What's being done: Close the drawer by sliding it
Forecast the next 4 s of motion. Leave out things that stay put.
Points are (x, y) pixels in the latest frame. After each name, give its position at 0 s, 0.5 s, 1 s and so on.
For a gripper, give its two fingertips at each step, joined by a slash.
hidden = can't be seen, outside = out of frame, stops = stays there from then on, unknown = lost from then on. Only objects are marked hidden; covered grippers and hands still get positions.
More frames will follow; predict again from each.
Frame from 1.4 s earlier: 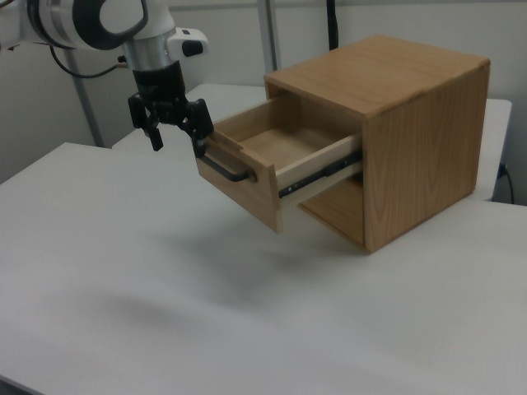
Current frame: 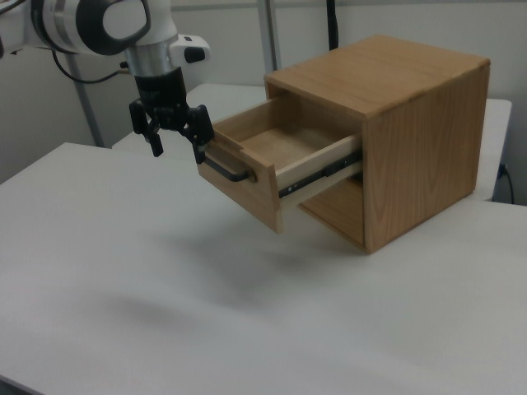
wooden drawer with black handle: (283, 155) (283, 155) (291, 151) (314, 140) (332, 131) (349, 122) (354, 120) stops
gripper: (201, 161)/(162, 156) (203, 169)/(175, 163) (202, 171)/(200, 169) (237, 164)/(234, 162) (277, 147)/(275, 146) (302, 140)/(301, 138) (300, 137)/(299, 136) (226, 146)/(225, 145) (183, 154)/(161, 143)

